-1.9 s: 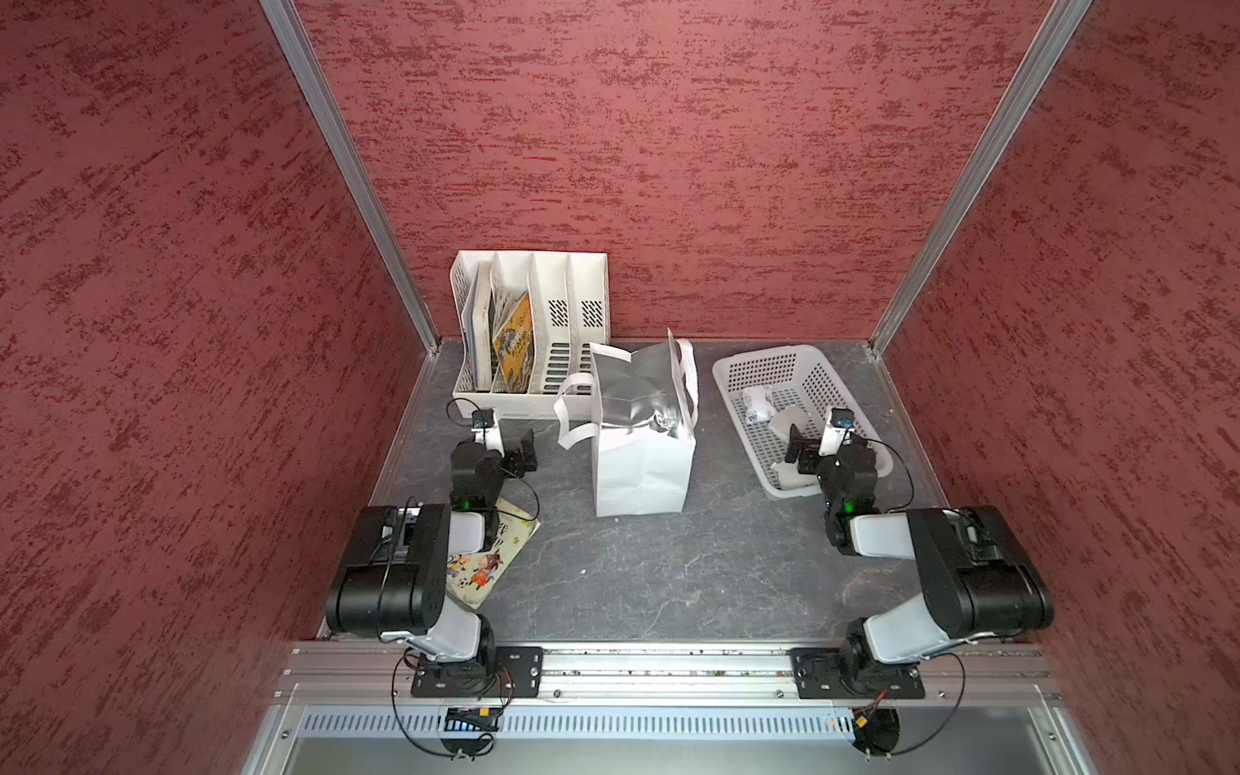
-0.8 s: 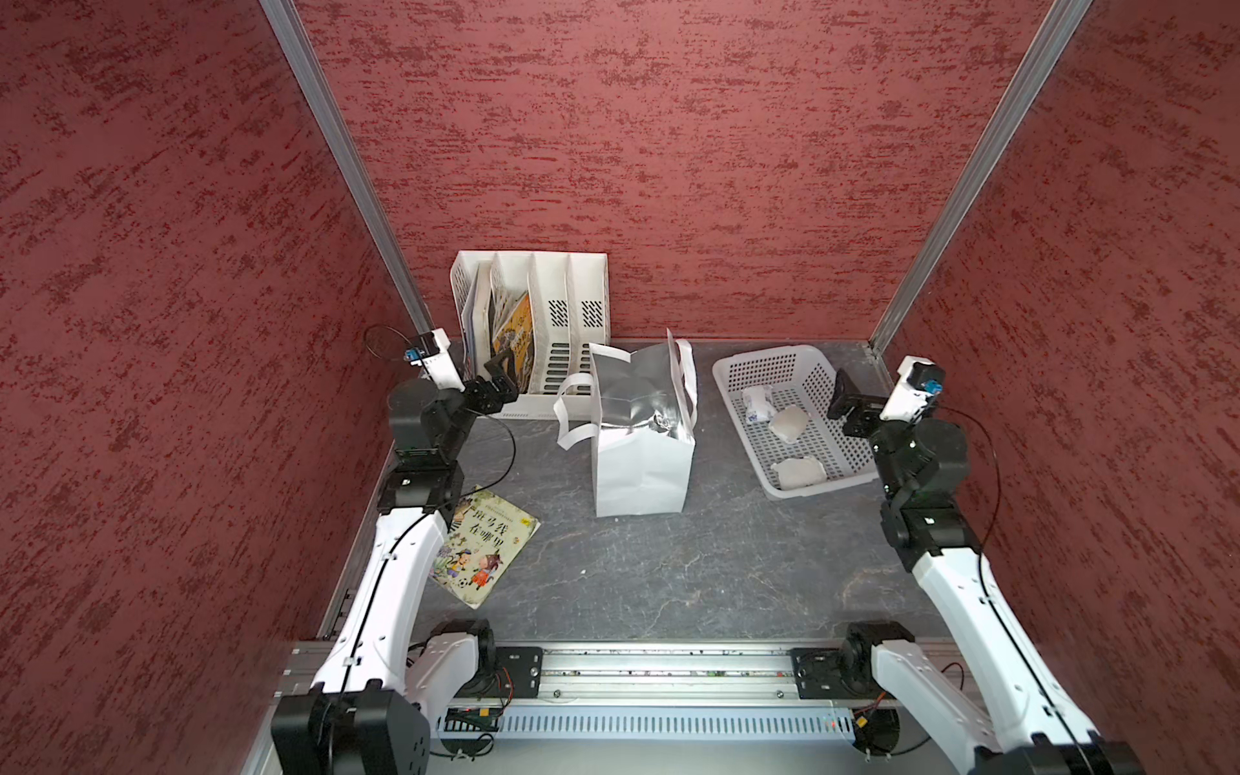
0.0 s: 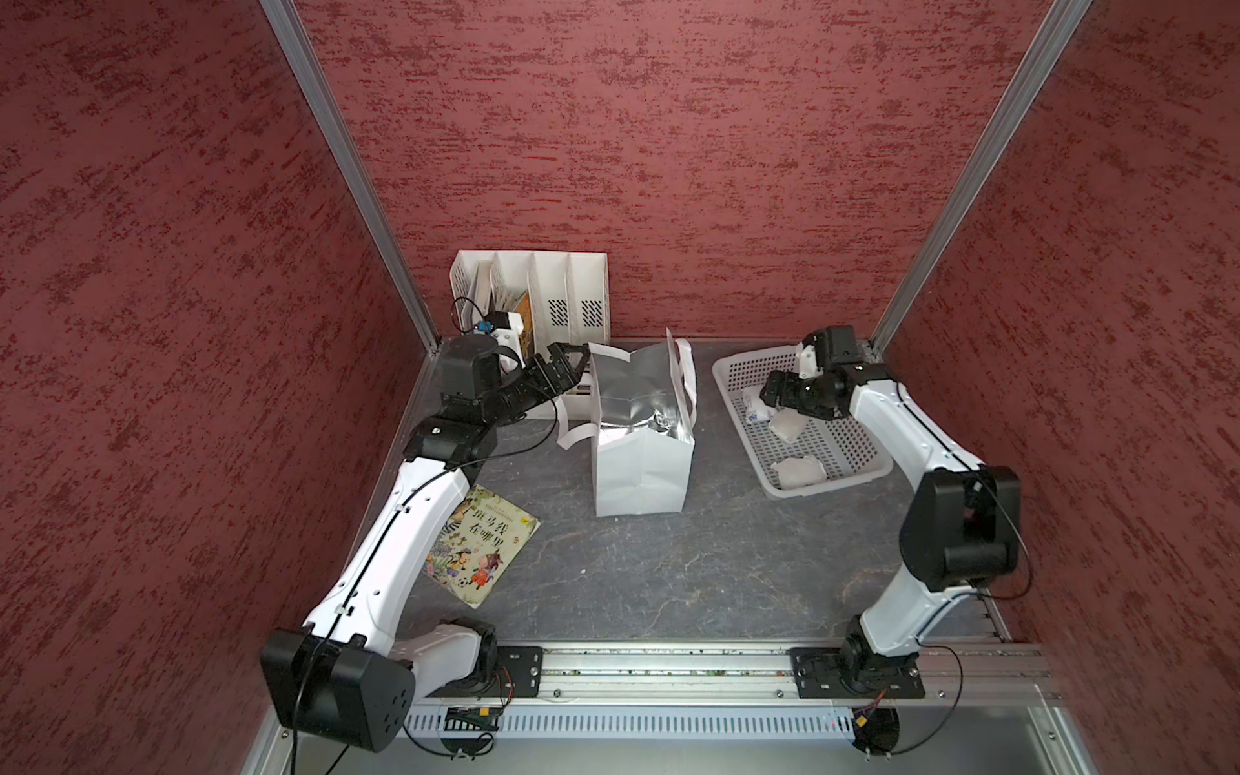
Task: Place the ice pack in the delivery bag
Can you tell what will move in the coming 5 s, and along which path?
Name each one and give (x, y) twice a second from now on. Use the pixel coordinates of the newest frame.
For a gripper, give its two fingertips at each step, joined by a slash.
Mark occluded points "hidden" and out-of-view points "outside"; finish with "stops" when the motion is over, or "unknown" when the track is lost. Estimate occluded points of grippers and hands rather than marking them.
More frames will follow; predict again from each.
white ice pack with blue print: (758, 405) (758, 405) (759, 405) (767, 400) (779, 336) (666, 350) (635, 376) hidden hidden hidden hidden
robot's left gripper: (553, 371)/(588, 352) (554, 377)/(590, 358) (552, 380)/(588, 360) (555, 381)/(591, 361) (560, 392)/(598, 377) (592, 397)/(613, 391) (598, 408)/(599, 408) (606, 399)/(607, 399) (609, 403)/(610, 403) (616, 404)/(617, 403) (622, 397)/(623, 397)
robot's right gripper: (761, 395)/(800, 404) (744, 399)/(779, 400) (741, 395)/(772, 395) (755, 390)/(770, 390) (782, 314)/(796, 316) (649, 325)/(661, 321) (634, 354)/(649, 350) (628, 390)/(658, 377) (795, 360)/(829, 374) (777, 424)/(811, 441) (778, 429)/(804, 440)

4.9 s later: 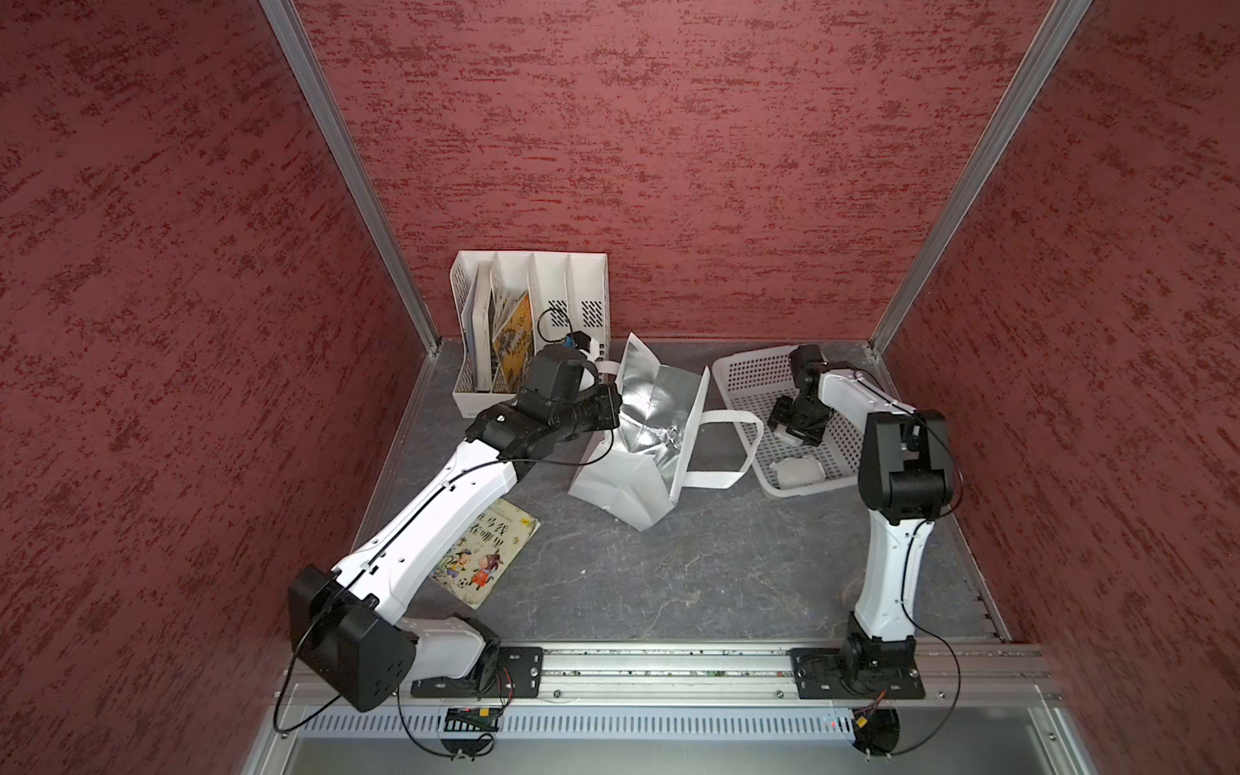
white ice pack: (789, 426) (796, 417) (767, 316) hidden hidden hidden hidden hidden hidden hidden hidden
white ice pack: (798, 471) (798, 471) (798, 471) (798, 471) (798, 471) (796, 472) (792, 475) (806, 424) hidden hidden hidden
robot's right gripper: (777, 429)/(804, 441) (786, 419)/(809, 428) (745, 335)/(765, 335) (653, 410)/(692, 399) (796, 393)/(826, 408) (800, 451)/(827, 475) (789, 467)/(809, 483) (805, 393)/(824, 412) (673, 349)/(697, 354) (662, 366)/(706, 363) (708, 413)/(742, 423)

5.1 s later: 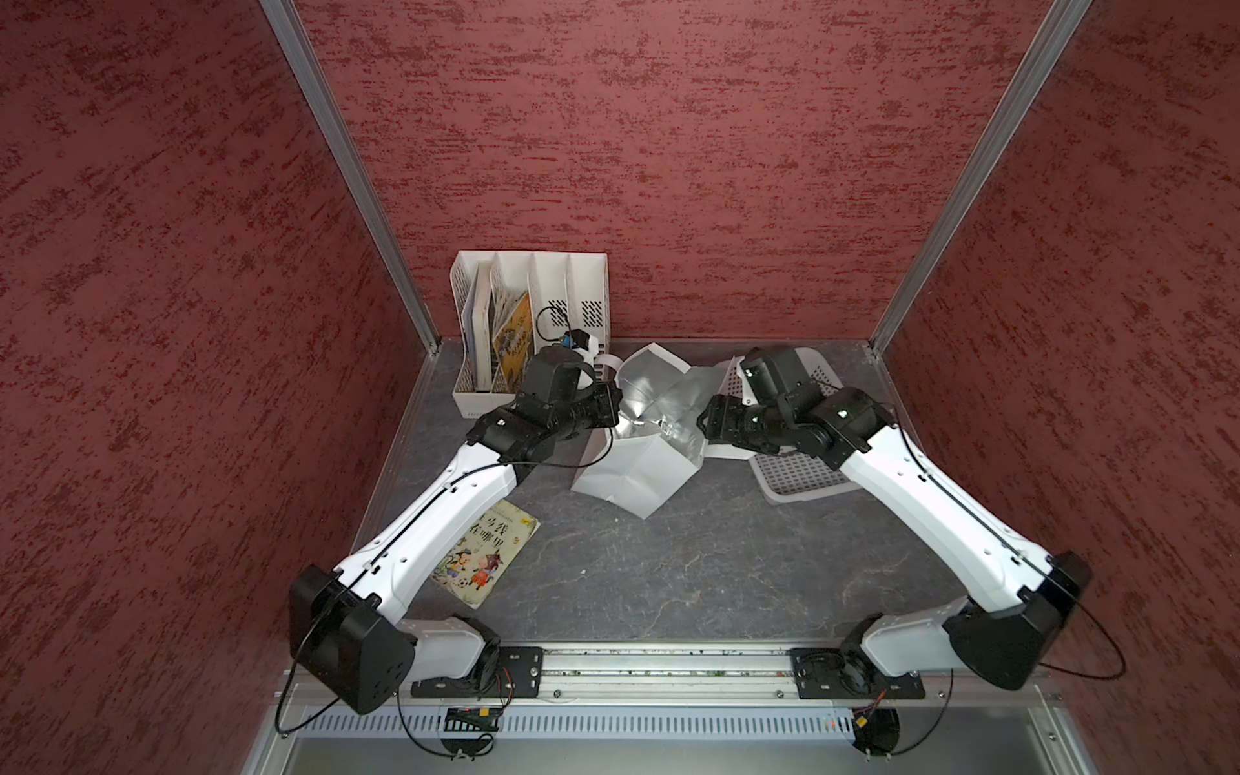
white adhesive backing strip: hidden hidden (659, 386) (645, 371) (639, 363) (643, 369) (646, 373) (651, 379) stops
robot's left gripper: (620, 393)/(621, 393) (612, 407)/(612, 407) (617, 452)/(642, 464) (543, 346)/(593, 374) (616, 331)/(649, 370) (657, 352)/(673, 379) (664, 371)/(664, 371) (665, 389)/(665, 389) stops
robot's right gripper: (700, 421)/(734, 430) (717, 417)/(718, 417) (683, 406)/(684, 406) (685, 383)/(685, 382) (694, 367)/(718, 338) (721, 406)/(752, 394) (704, 378)/(732, 358) (698, 385)/(710, 371) (695, 387)/(706, 372) stops

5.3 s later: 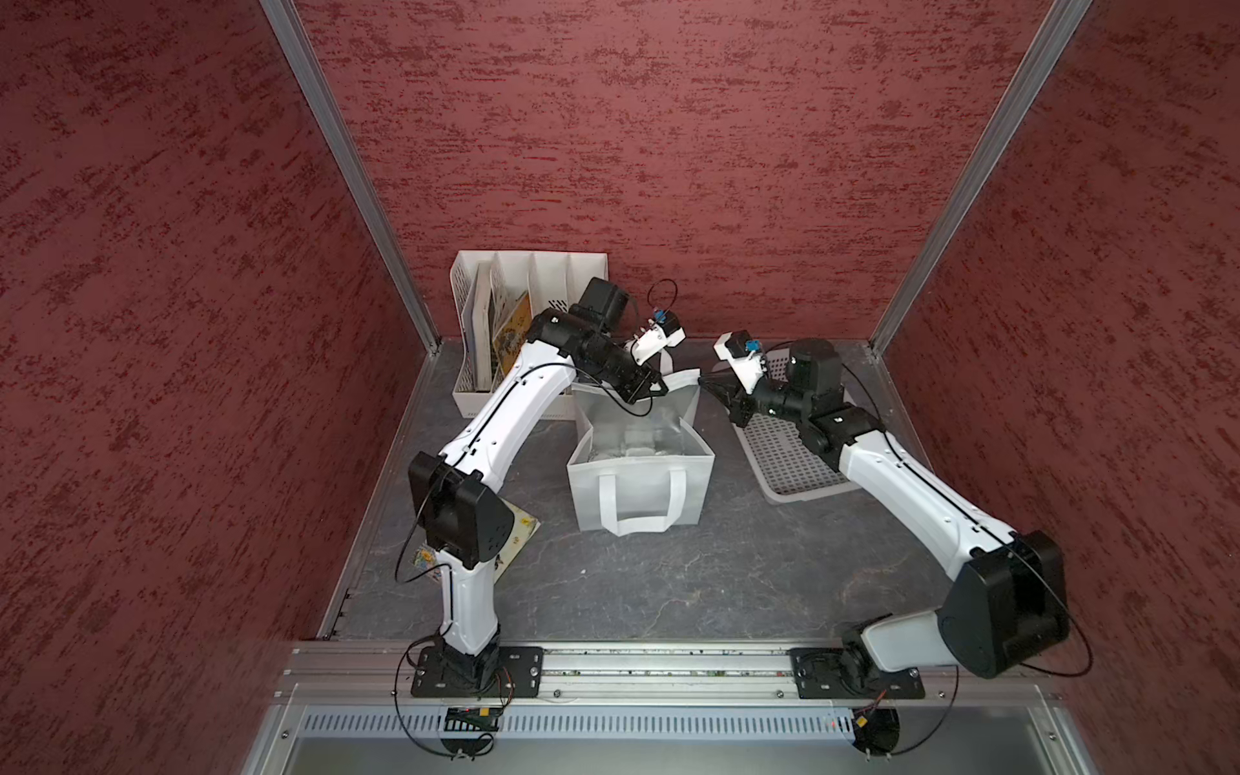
white adhesive backing strip: (655, 384) (655, 384) (655, 384) (654, 384) (651, 384) (621, 376) (568, 364) (528, 403) (518, 458) (508, 513) (506, 535)
robot's left gripper: (665, 391)/(666, 392) (666, 391)/(666, 392) (666, 392)/(666, 392) (666, 393)/(667, 393) (666, 392)/(667, 393) (608, 351)/(633, 363) (421, 328)/(486, 322) (276, 346)/(374, 330) (267, 349)/(372, 335) (299, 336)/(399, 329) (366, 319)/(448, 325)
robot's right gripper: (698, 381)/(700, 379) (696, 380)/(697, 380) (698, 377)/(699, 376) (694, 378)/(697, 374) (690, 376)/(691, 375) (661, 394)/(662, 393) (580, 313)/(580, 312) (527, 365)/(527, 364) (487, 481)/(487, 480) (494, 507)/(506, 484) (518, 463)/(540, 409)

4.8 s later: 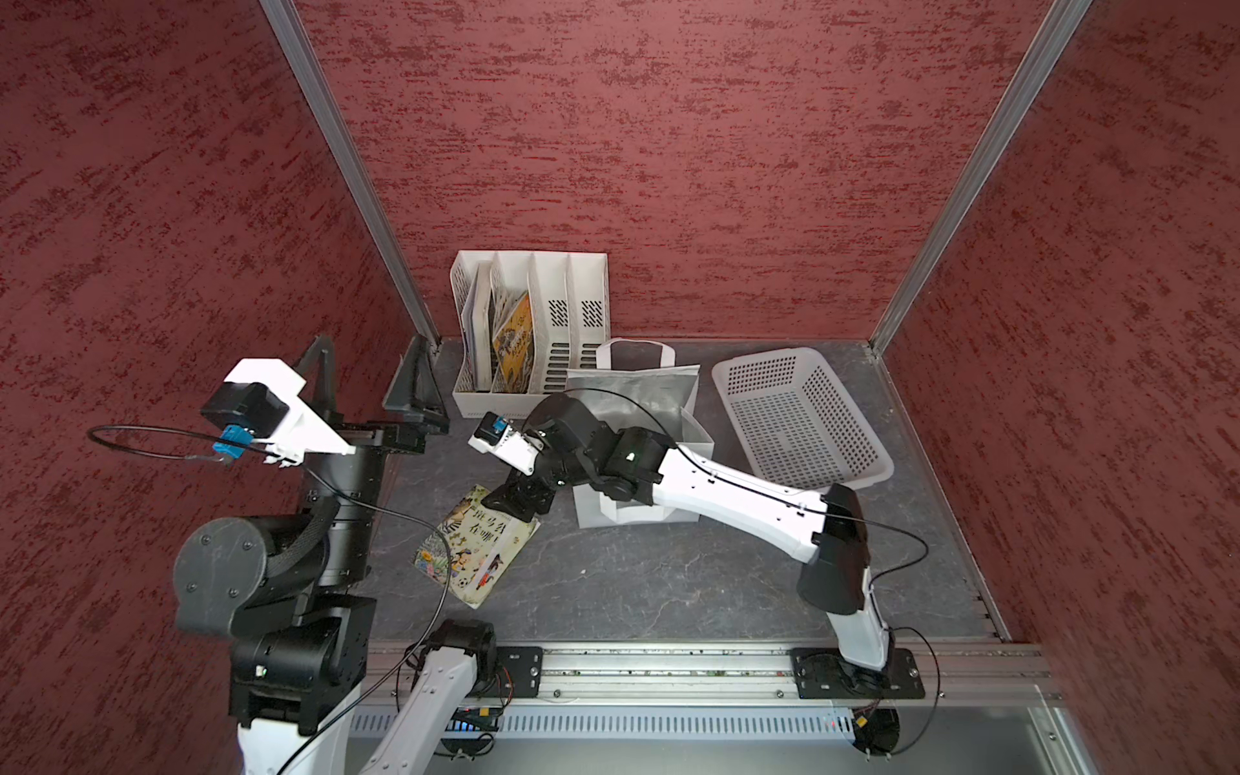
robot's left gripper: (333, 332)/(425, 333) (471, 298)/(523, 304) (667, 372)/(707, 388) (612, 373)/(646, 400) (613, 364)/(633, 386) (619, 363)/(632, 381) (625, 375)/(626, 378) (627, 387)/(628, 388) (629, 393)/(630, 394) stops
robot's right gripper: (486, 499)/(505, 459) (640, 411)/(683, 361) (723, 395)/(762, 373) (694, 459)/(713, 420) (667, 458)/(678, 414) (651, 450)/(662, 413) (653, 452)/(662, 417) (658, 464)/(664, 431) (676, 469)/(682, 424) (654, 478)/(656, 449) (651, 451)/(651, 450)

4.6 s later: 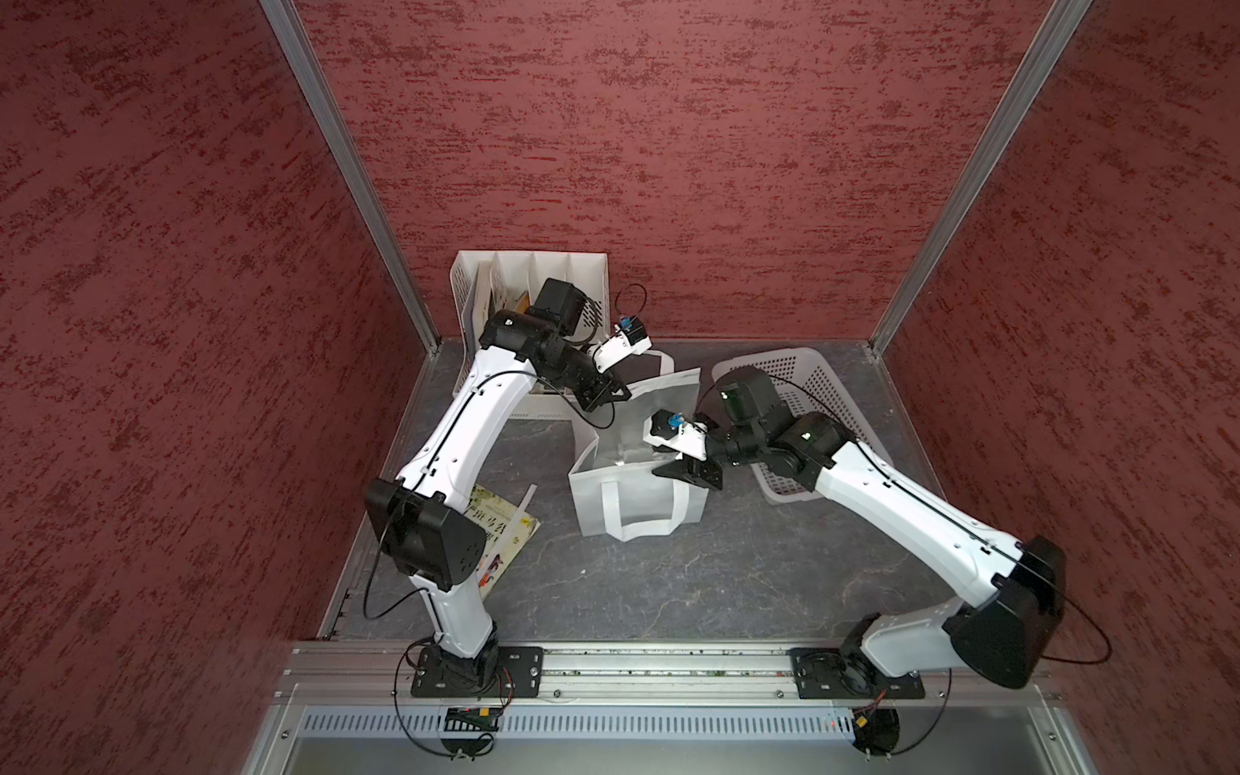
white insulated delivery bag: (637, 455) (633, 456) (628, 457) (625, 457) (624, 457) (624, 461) (627, 493) (628, 502) (629, 501) (637, 498) (643, 499)
robot's left gripper: (628, 396)/(629, 396) (631, 407)/(631, 407) (628, 417)/(635, 427) (623, 418)/(628, 424) (627, 420)/(627, 421) (627, 424)/(628, 425) (623, 456)/(623, 457) (629, 458)/(630, 458) (627, 457)/(627, 458) (633, 434)/(635, 449) (646, 439)/(648, 456)
robot's right gripper: (653, 474)/(655, 453) (650, 445)/(650, 444) (641, 425)/(641, 424) (638, 424)/(639, 424) (642, 429)/(648, 417) (677, 455)/(701, 414) (670, 443)/(687, 400) (658, 448)/(658, 403) (660, 443)/(659, 429) (685, 455)/(685, 453) (691, 456)/(692, 454)

